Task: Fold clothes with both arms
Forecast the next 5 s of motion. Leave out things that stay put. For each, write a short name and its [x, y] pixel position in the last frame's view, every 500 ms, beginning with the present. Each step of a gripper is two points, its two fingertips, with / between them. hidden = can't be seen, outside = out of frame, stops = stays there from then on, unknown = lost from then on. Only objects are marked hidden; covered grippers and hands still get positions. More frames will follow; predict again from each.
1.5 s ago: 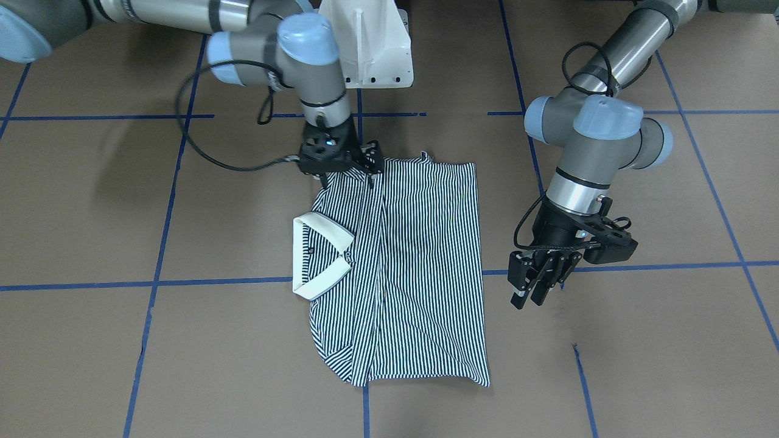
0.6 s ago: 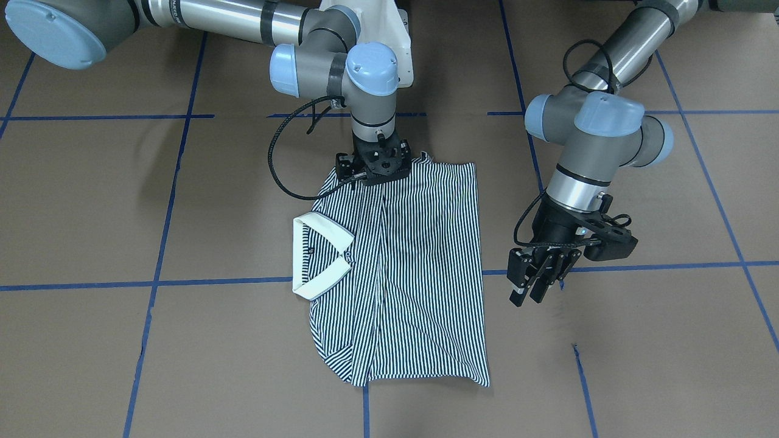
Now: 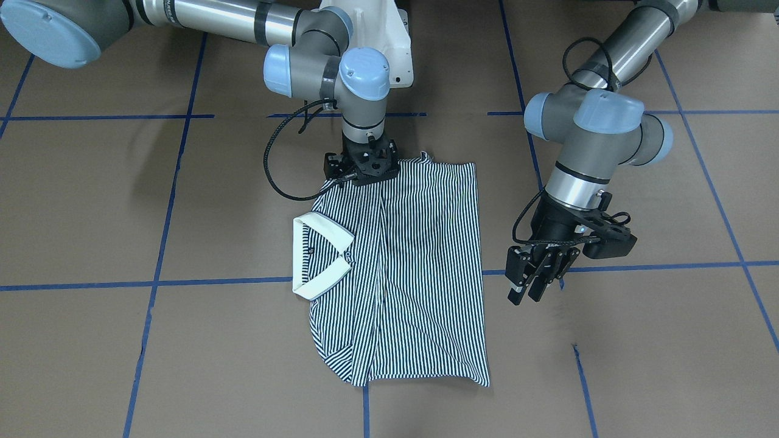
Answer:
robot's left gripper: [532, 300]/[513, 303] [530, 298]/[511, 301] [530, 298]/[510, 301] [532, 297]/[512, 299] [544, 285]/[526, 287] [549, 280]/[531, 282] [550, 279]/[532, 281] [548, 278]/[530, 281] [547, 277]/[529, 280] stops
robot's right gripper: [380, 177]/[342, 186] [341, 178]/[304, 189] [299, 179]/[259, 192] [289, 169]/[249, 182] [354, 186]/[314, 199] [370, 203]/[332, 216] [361, 214]/[323, 227] [326, 227]/[286, 241] [292, 234]/[250, 250] [337, 197]/[294, 200] [343, 165]/[311, 157]

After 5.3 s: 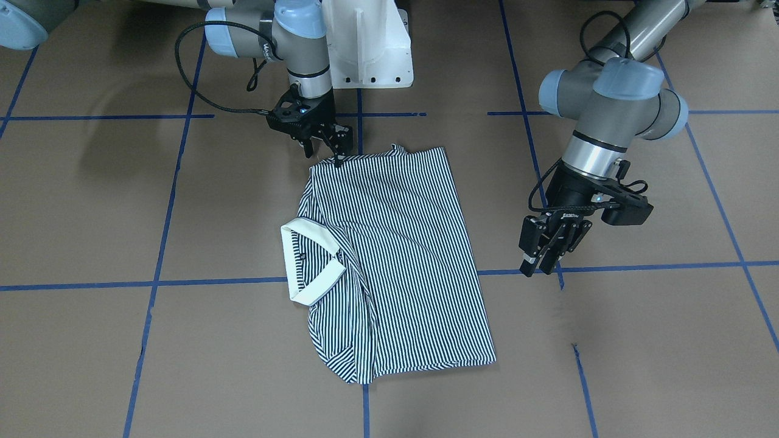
striped shirt with white collar: [389, 265] [389, 265] [389, 265] [389, 265] [388, 263] [387, 261] [386, 260] [385, 260] [383, 256] [379, 247] [374, 236]
robot's left gripper: [543, 274]/[525, 276] [543, 274]/[524, 276] [543, 275]/[524, 277] [532, 263]/[514, 265] [460, 178]/[444, 180] [443, 144]/[427, 149] [441, 143]/[426, 149] [440, 143]/[426, 149] [438, 145]/[426, 150] [429, 145]/[429, 145] [426, 115]/[426, 115]
robot's right gripper: [339, 167]/[311, 158] [334, 174]/[309, 164] [325, 174]/[318, 171] [324, 169]/[323, 168] [320, 161]/[319, 160] [318, 160]/[316, 160] [317, 160]/[316, 160] [316, 160]/[315, 160] [316, 160]/[315, 159] [316, 159]/[315, 158] [306, 127]/[304, 127]

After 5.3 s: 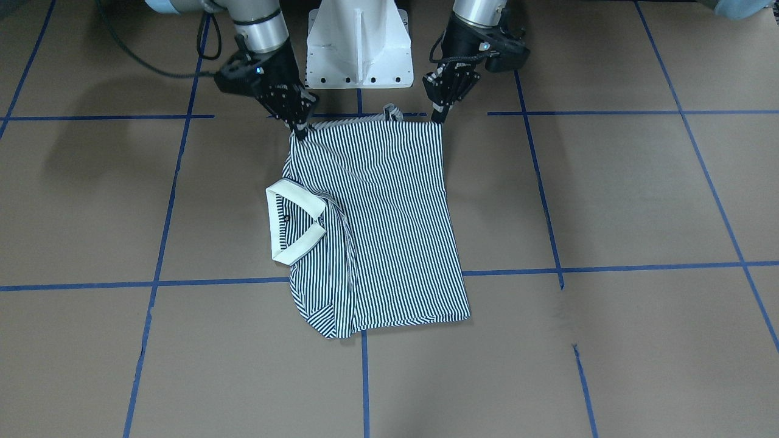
striped shirt with white collar: [370, 226] [374, 248] [378, 269] [377, 276] stops
robot's left gripper: [437, 124]/[437, 124] [453, 184]/[453, 184] [464, 234]/[464, 234] [494, 311]/[489, 313] [510, 304]/[482, 311] [535, 281]/[508, 282] [684, 280]/[650, 274] outside/[764, 246] outside outside outside
robot's right gripper: [303, 140]/[301, 140] [308, 203]/[306, 203] [316, 256]/[314, 255] [325, 328]/[310, 324] [316, 350]/[268, 340] [218, 365]/[165, 359] [62, 375]/[1, 378] outside outside outside outside

